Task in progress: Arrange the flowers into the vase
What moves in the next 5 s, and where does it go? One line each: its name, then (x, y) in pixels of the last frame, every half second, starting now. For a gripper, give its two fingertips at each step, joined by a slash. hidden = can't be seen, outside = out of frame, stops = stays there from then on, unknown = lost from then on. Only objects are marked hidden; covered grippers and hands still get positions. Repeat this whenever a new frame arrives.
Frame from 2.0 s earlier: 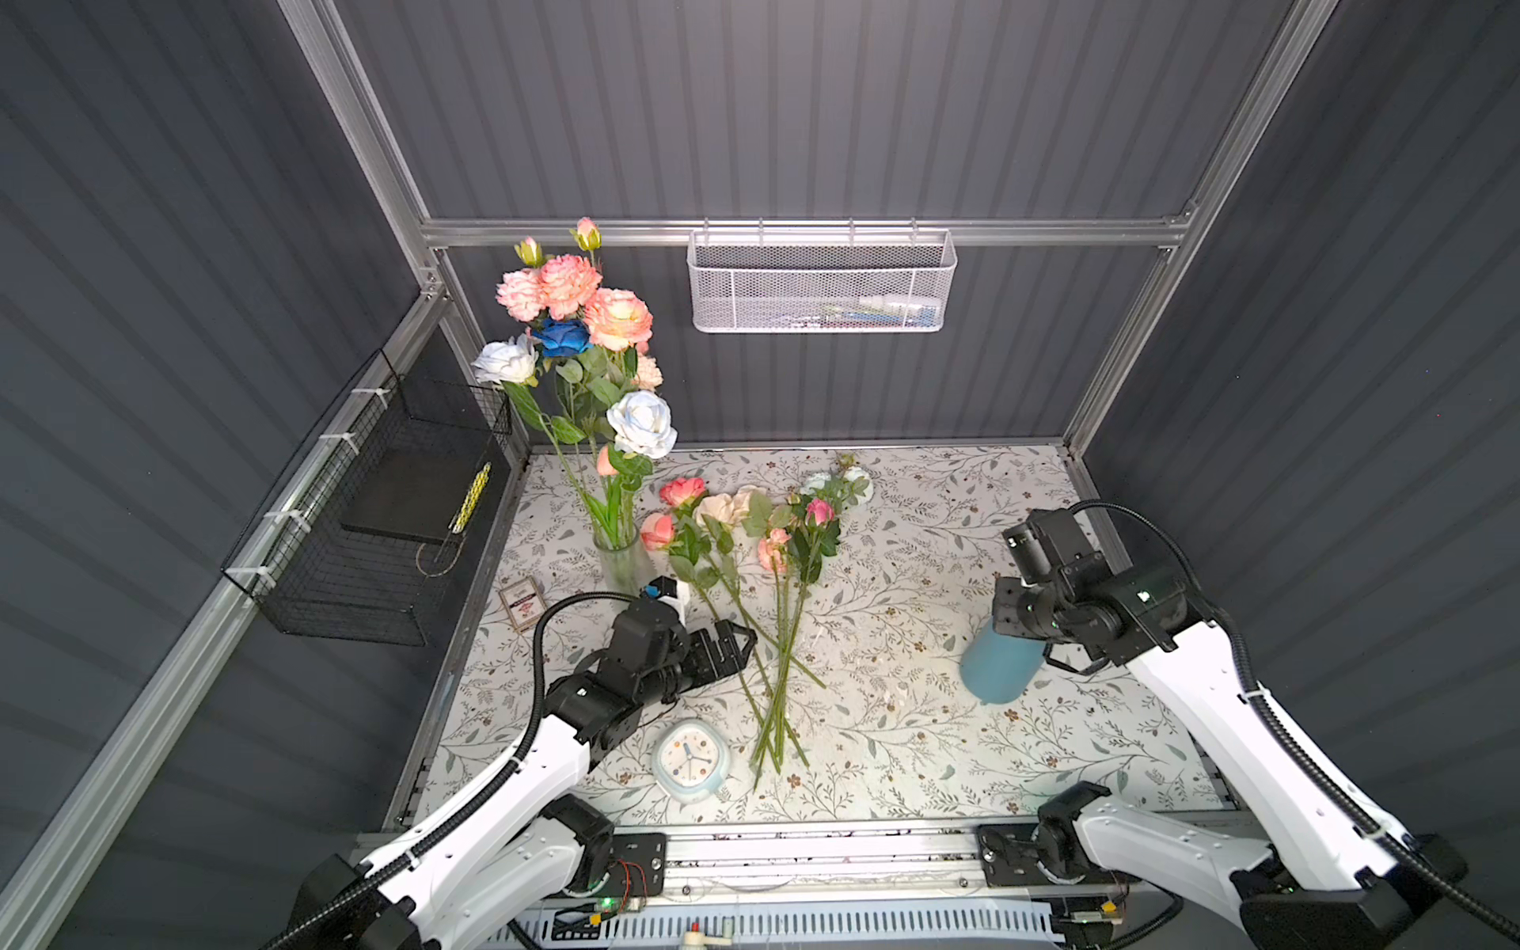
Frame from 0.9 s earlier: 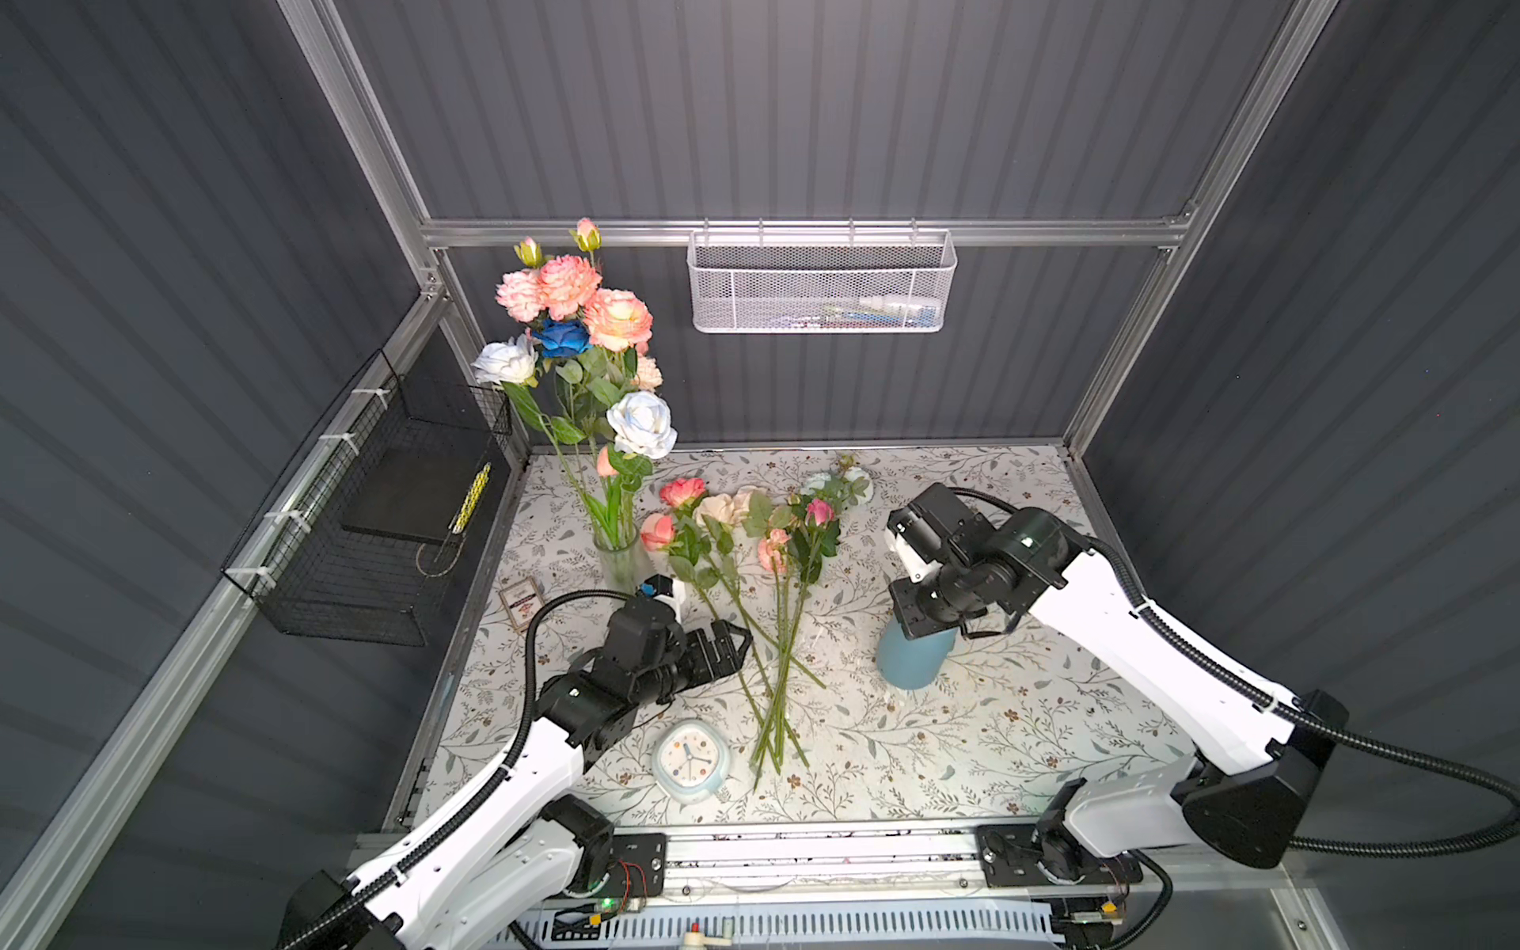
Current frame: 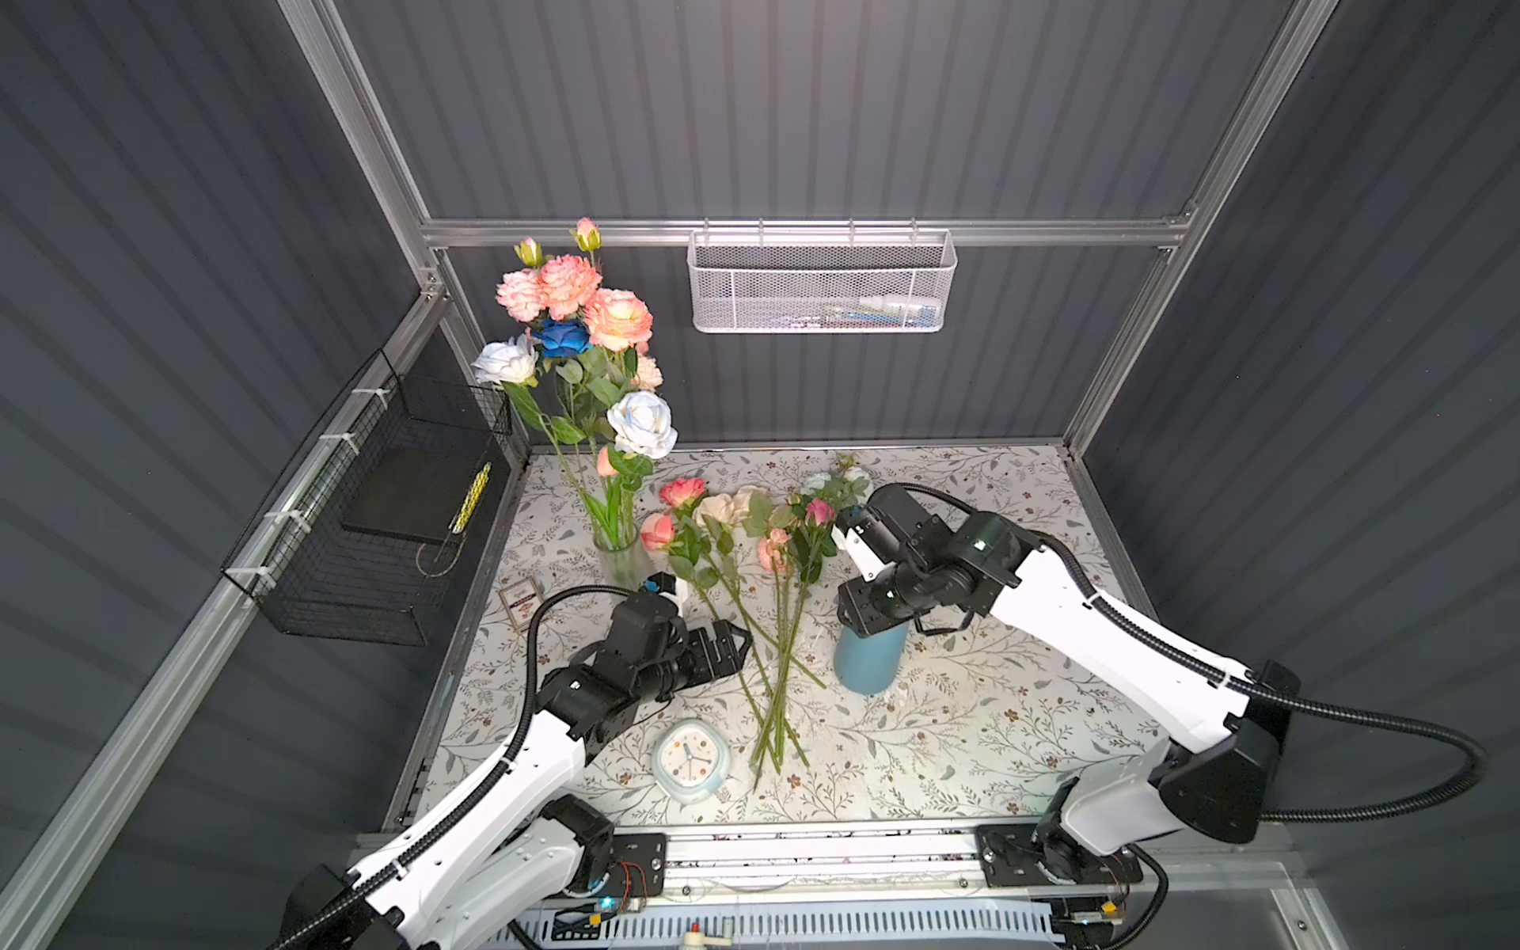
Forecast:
cream rose: (762, 598) (762, 598) (762, 598) (762, 598) (765, 596) (767, 499) (793, 453) (841, 464) (896, 447) (998, 377) (948, 442)
robot's left gripper: (700, 654)/(750, 638) (725, 654)/(772, 648) (763, 616)/(795, 617) (754, 591)/(782, 589) (769, 585)/(774, 584) (772, 516)/(776, 516) (802, 478)/(805, 479) (843, 500)/(845, 501) (835, 502)/(866, 523) (762, 522)/(807, 536) (739, 575)/(788, 579)
robot's right gripper: (840, 619)/(867, 608) (872, 591)/(908, 577) (922, 615)/(955, 601) (951, 623)/(983, 609) (957, 630)/(990, 616) (949, 634)/(984, 619) (877, 639)/(898, 611) (809, 638)/(818, 613) (825, 605)/(826, 603) (894, 538)/(897, 536) (880, 556)/(884, 554)

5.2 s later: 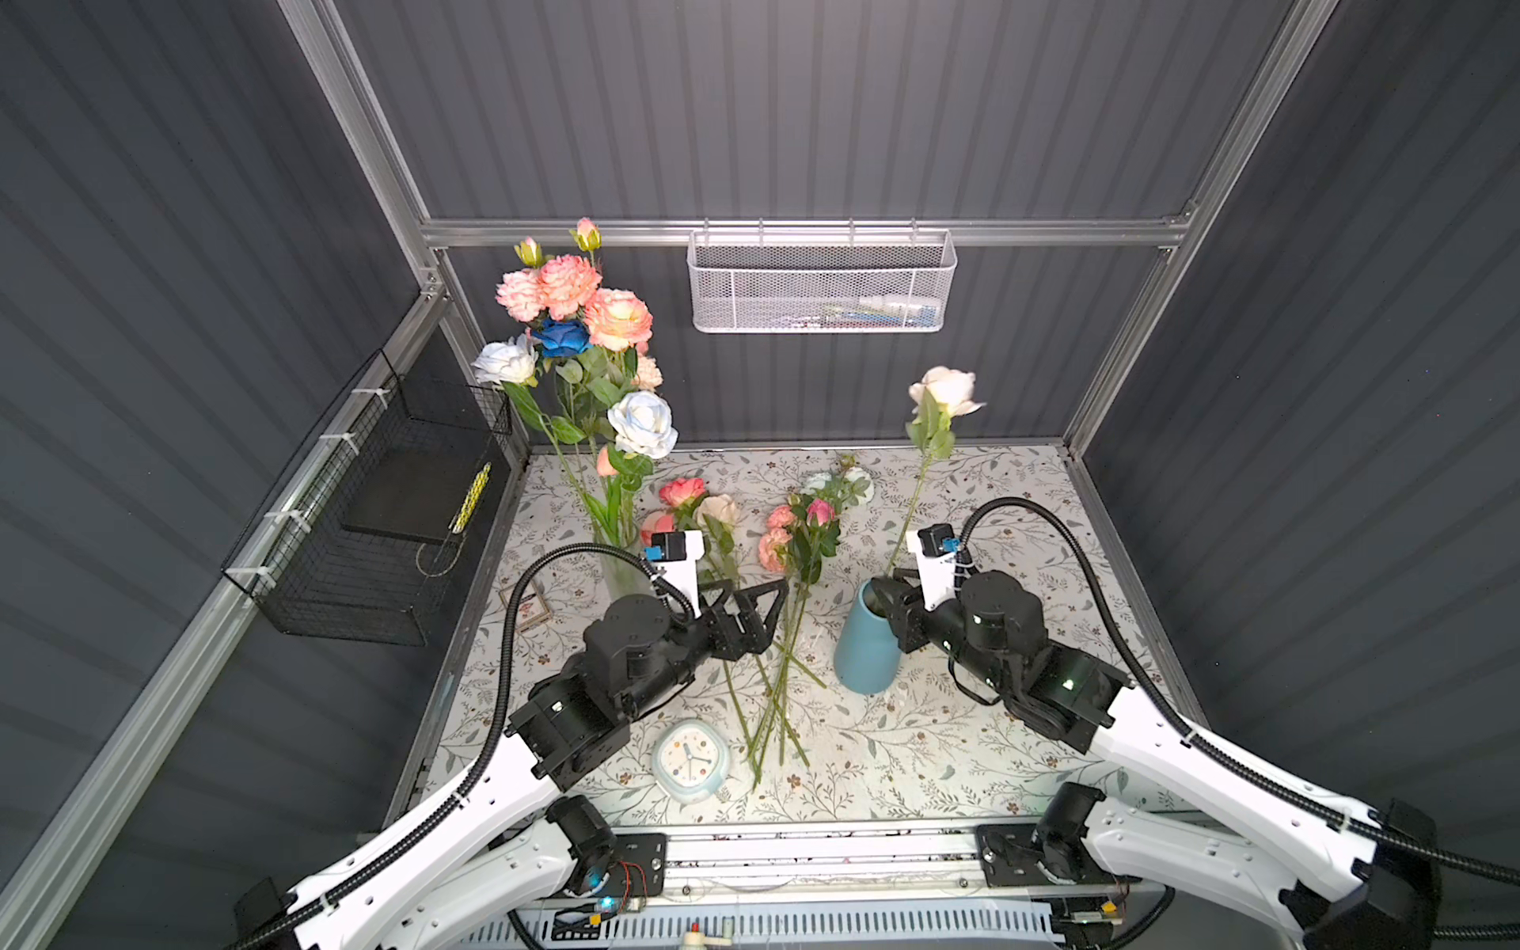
cream rose: (917, 489) (946, 510) (964, 522) stops
white multi-bloom flower stem: (807, 582) (807, 582) (807, 582) (807, 582) (804, 580) (790, 573) (776, 550) (780, 506) (836, 420) (929, 433) (1038, 421)
robot's left gripper: (735, 583)/(786, 586) (736, 596)/(793, 593) (750, 613)/(784, 611) (780, 614)/(799, 614) (781, 627)/(794, 628) (782, 621)/(784, 621) (755, 554)/(757, 554) (766, 576)/(768, 576) (786, 548)/(788, 548) (815, 609)/(816, 611) (818, 611)/(829, 639)
robot's right gripper: (873, 582)/(893, 573) (890, 606)/(923, 591) (913, 614)/(944, 600) (918, 619)/(950, 605) (919, 618)/(950, 605) (920, 618)/(951, 605) (925, 617)/(956, 604) (925, 618)/(956, 604) (907, 605)/(931, 579) (842, 569)/(863, 540) (864, 549)/(865, 548)

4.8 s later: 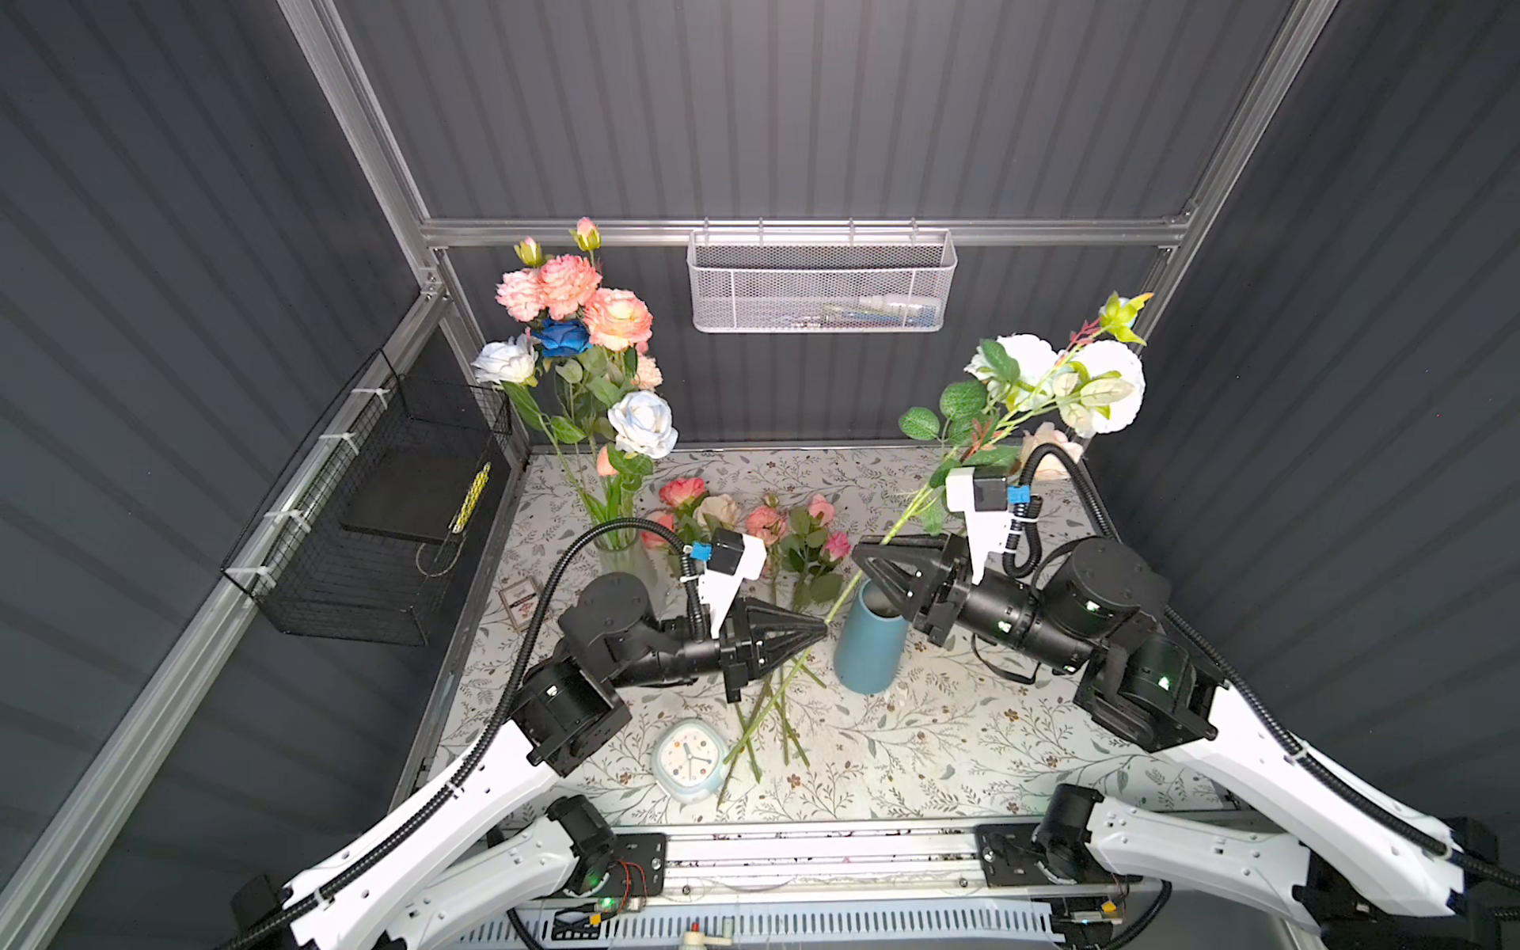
white multi-bloom flower stem: (986, 451) (1118, 376) (1186, 321) (997, 349) (873, 438) (848, 435) stops
peach multi-bloom flower stem: (772, 608) (772, 608) (772, 608) (772, 608) (772, 608) (772, 608) (772, 608) (772, 608) (772, 606) (768, 591) (751, 530)
robot's left gripper: (824, 628)/(824, 630) (763, 574)/(807, 610) (717, 575)/(772, 594) (714, 578)/(771, 596) (720, 583)/(777, 597) (724, 586)/(782, 595) (731, 609)/(778, 609) (746, 611)/(780, 610) (763, 601)/(787, 601) (776, 595)/(778, 595) (759, 538)/(761, 538)
robot's right gripper: (855, 553)/(861, 545) (919, 523)/(921, 521) (979, 452)/(982, 451) (909, 478)/(912, 476) (869, 551)/(894, 538) (879, 574)/(913, 555) (886, 617)/(912, 596) (904, 624)/(927, 601) (920, 631)/(943, 608) stops

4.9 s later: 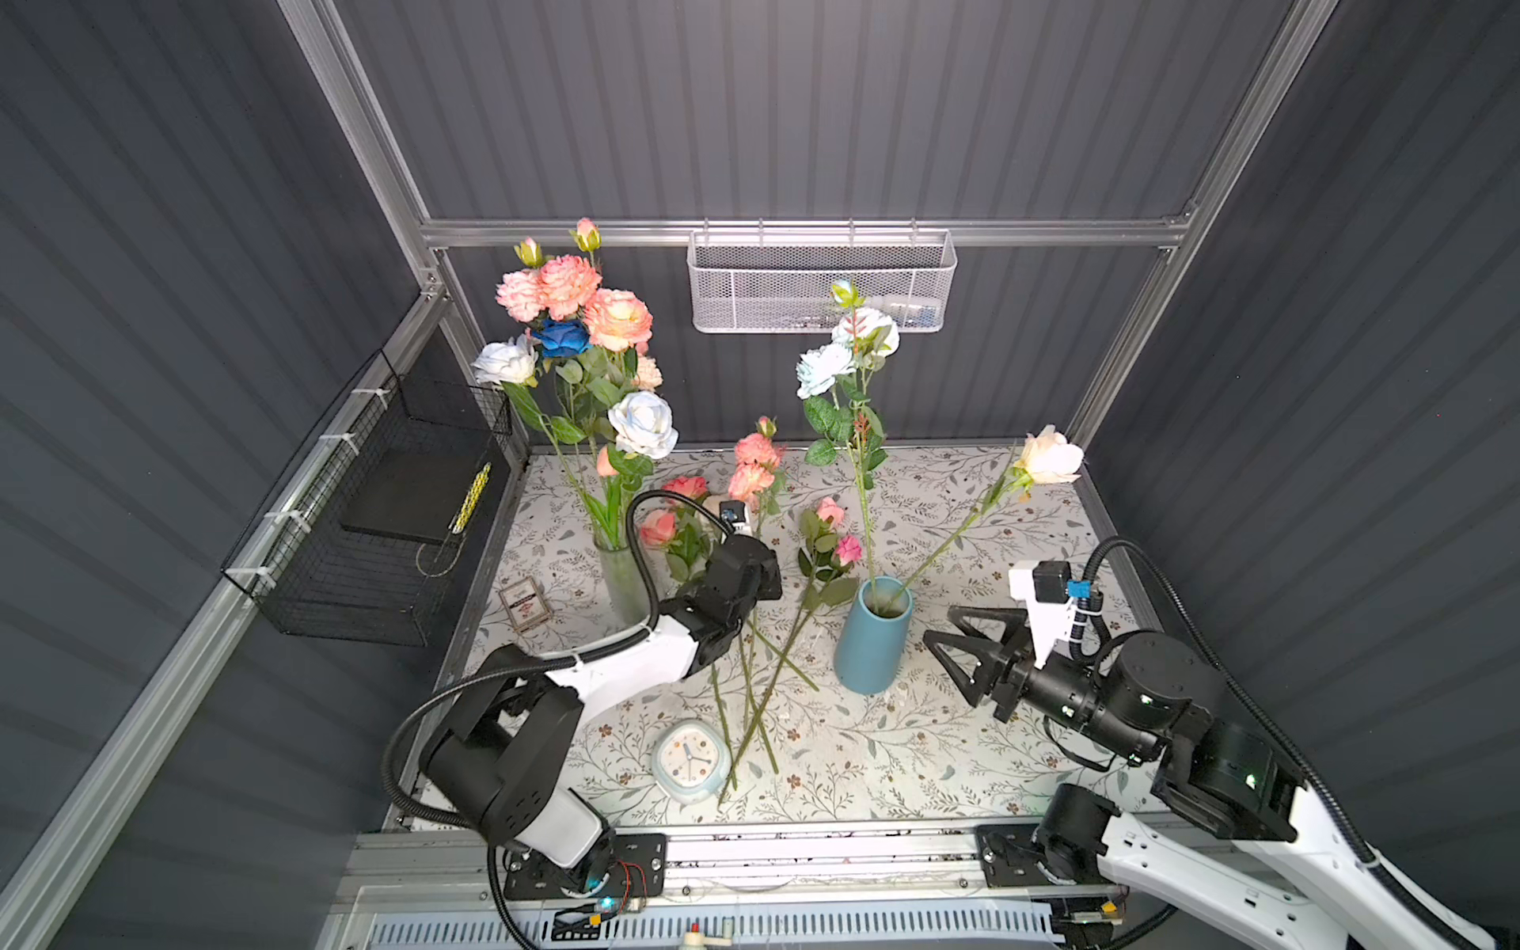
peach multi-bloom flower stem: (753, 539) (742, 470) (761, 470) (838, 523) (854, 536) (888, 541) (955, 537) (1025, 501) (1030, 426) (1012, 405) (931, 473)
robot's left gripper: (761, 550)/(763, 550) (754, 505)/(756, 505) (775, 537)/(777, 538) (822, 599)/(822, 601) (831, 607)/(831, 609) (816, 582)/(833, 628) (741, 574)/(784, 596) (721, 616)/(772, 622) stops
robot's right gripper: (925, 635)/(947, 612) (921, 632)/(945, 610) (885, 629)/(902, 601) (846, 614)/(850, 577) (825, 575)/(829, 559) (859, 569)/(859, 566) (919, 590)/(921, 586) (988, 546)/(991, 543) (967, 470)/(972, 467) (974, 443)/(979, 440) (906, 511)/(911, 508)

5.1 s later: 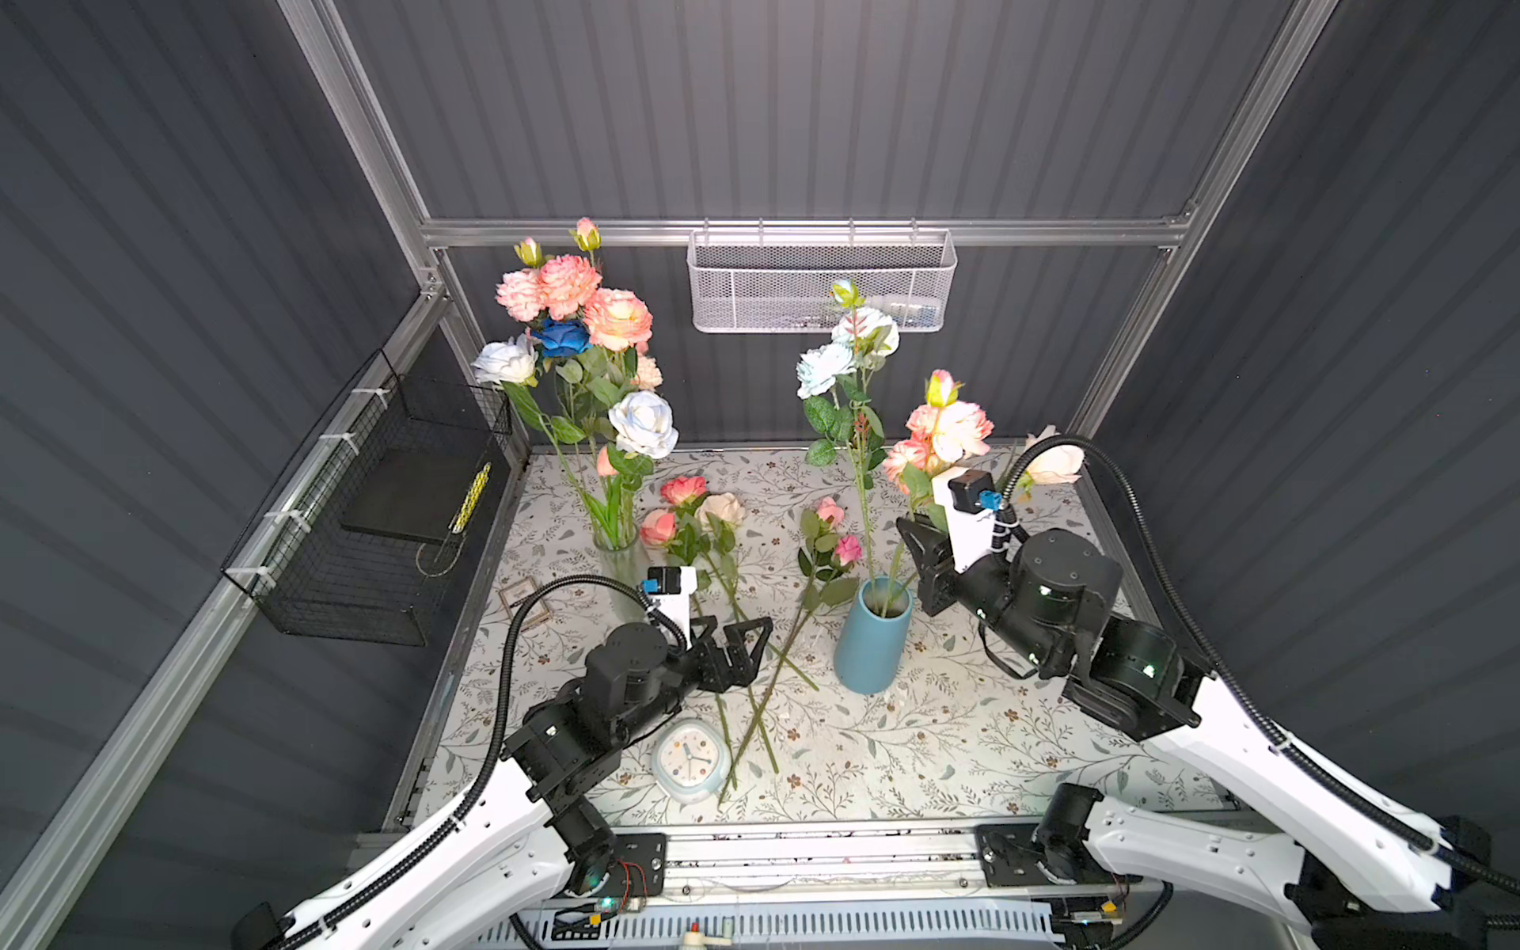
peach multi-bloom flower stem: (921, 484) (904, 498) (891, 508) stops
coral red rose: (729, 572) (729, 572) (729, 572) (729, 572) (740, 568) (767, 550) (775, 519) (771, 462) (794, 418) (851, 405) (959, 439)
pale peach rose: (739, 608) (739, 608) (739, 608) (739, 608) (745, 607) (763, 600) (781, 588) (786, 592) (767, 595) stops
magenta rosebud stem: (793, 644) (793, 644) (793, 644) (793, 644) (790, 643) (785, 640) (800, 641) (834, 655) stops
robot's left gripper: (719, 620)/(771, 623) (721, 623)/(774, 625) (748, 620)/(778, 617) (745, 625)/(769, 621) (754, 625)/(763, 623) (759, 619)/(761, 618) (772, 561)/(774, 561) (752, 551)/(754, 551) (727, 539)/(730, 539) (785, 557)/(786, 559) (810, 601)/(811, 603)
robot's right gripper: (899, 522)/(908, 517) (917, 563)/(950, 546) (945, 587)/(971, 571) (965, 596)/(990, 580) (975, 602)/(999, 587) (983, 603)/(1007, 588) (987, 603)/(1011, 589) (987, 603)/(1010, 589) (981, 598)/(1004, 583) (932, 581)/(947, 552) (872, 558)/(878, 521)

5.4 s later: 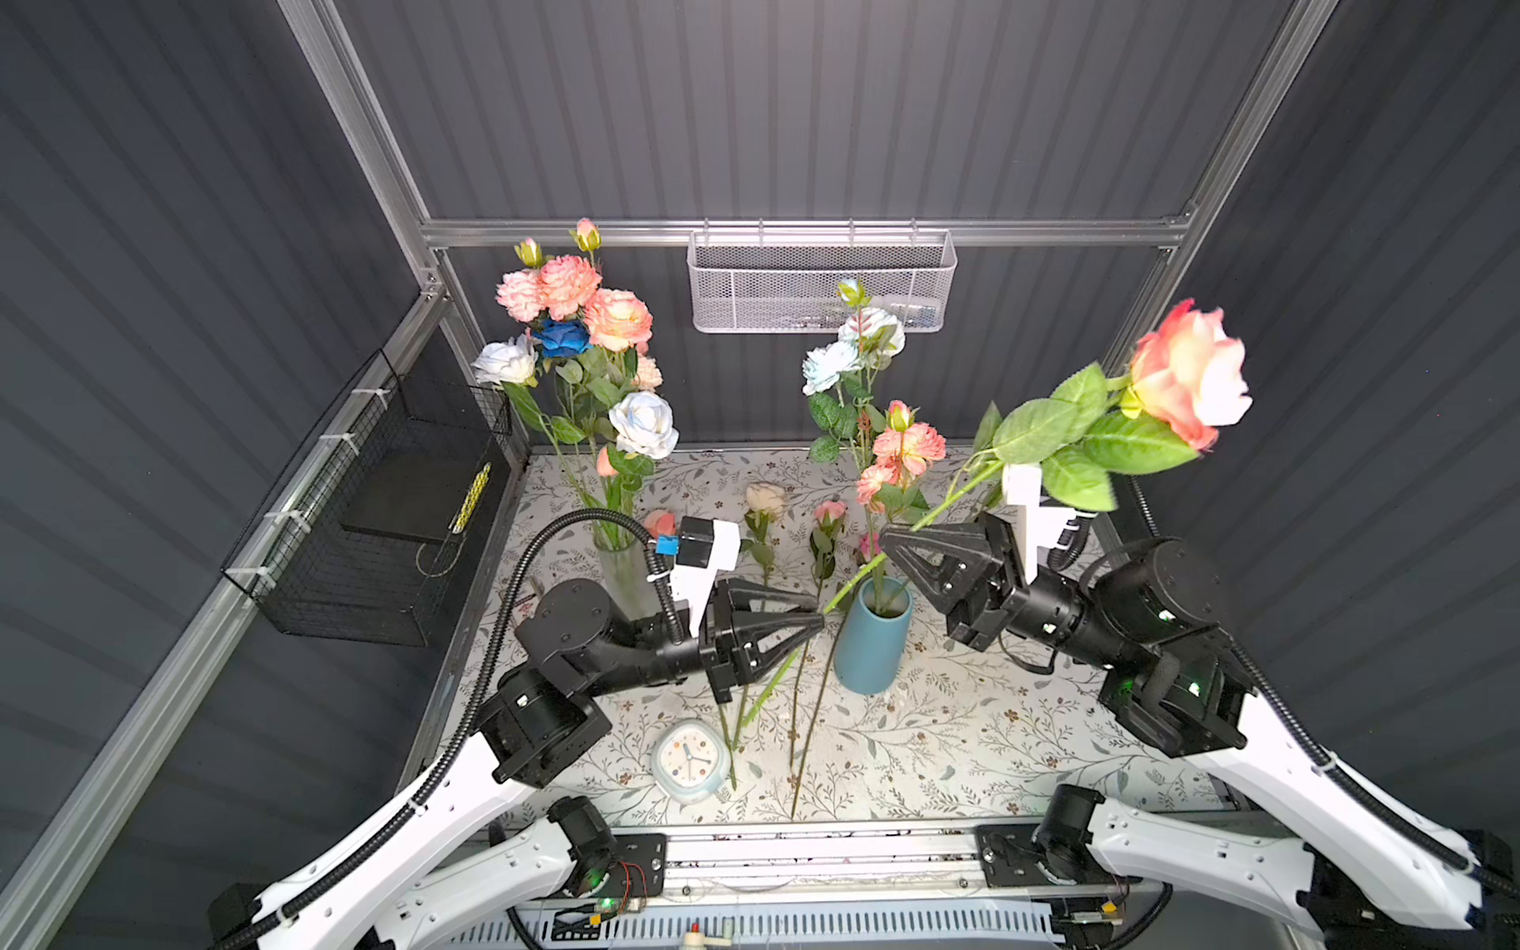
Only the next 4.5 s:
coral red rose: (1045, 465) (1093, 482) (1135, 442) (1004, 437) (880, 486) (819, 516) (827, 508) stops
robot's left gripper: (816, 601)/(821, 619) (743, 560)/(789, 594) (724, 587)/(778, 602) (724, 589)/(777, 603) (725, 595)/(780, 607) (721, 606)/(779, 611) (731, 625)/(773, 624) (748, 631)/(774, 633) (763, 630)/(765, 630) (750, 619)/(752, 619)
robot's right gripper: (885, 537)/(885, 535) (930, 555)/(930, 553) (967, 509)/(969, 508) (923, 483)/(926, 481) (881, 551)/(894, 545) (894, 581)/(927, 565) (925, 597)/(951, 579) (954, 604)/(978, 587) stops

